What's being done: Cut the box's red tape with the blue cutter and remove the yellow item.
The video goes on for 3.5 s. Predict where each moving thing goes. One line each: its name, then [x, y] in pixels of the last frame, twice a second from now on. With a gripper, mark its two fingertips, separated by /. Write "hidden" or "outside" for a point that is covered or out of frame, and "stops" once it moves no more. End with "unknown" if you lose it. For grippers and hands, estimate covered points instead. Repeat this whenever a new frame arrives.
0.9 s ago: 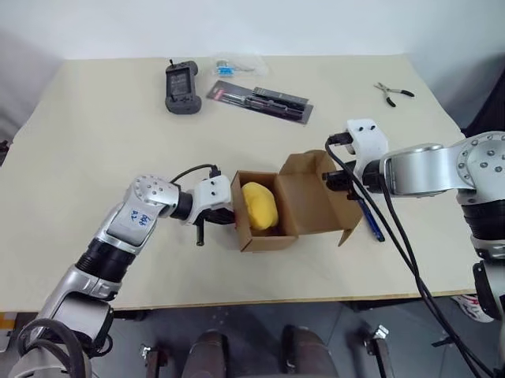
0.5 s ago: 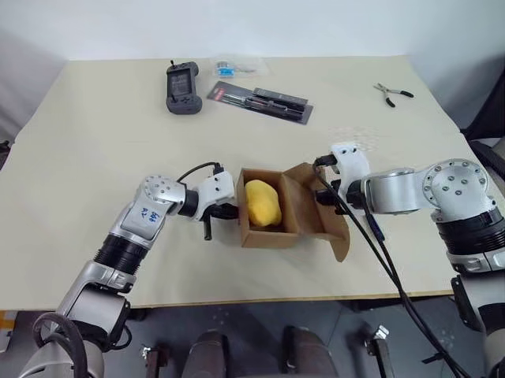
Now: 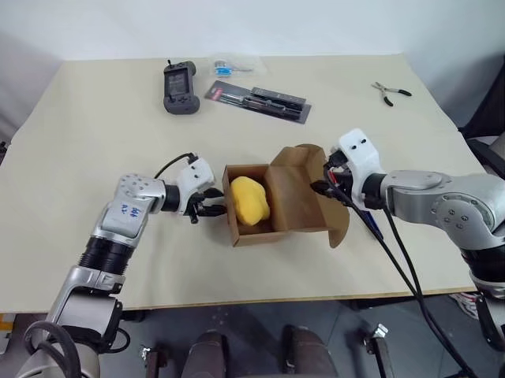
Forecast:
brown cardboard box: [286, 198] [289, 196] [290, 196] [290, 196] [300, 173] [277, 149] [247, 149] [243, 150]
yellow plush item: [249, 201] [248, 202] [248, 202] [251, 201] [263, 171] [253, 172] [189, 148] [90, 182]
left gripper: [223, 194]/[228, 209] [197, 175]/[209, 199] [236, 180]/[239, 211] [261, 190]/[259, 210] [267, 162]/[272, 171] [256, 164]/[262, 168] [190, 142]/[196, 142] [94, 172]/[102, 174]
right gripper: [322, 178]/[310, 185] [350, 161]/[327, 181] [367, 163]/[345, 195] [381, 173]/[358, 209] [377, 167]/[354, 207] [370, 162]/[349, 202] [362, 163]/[345, 204] [348, 164]/[336, 203]

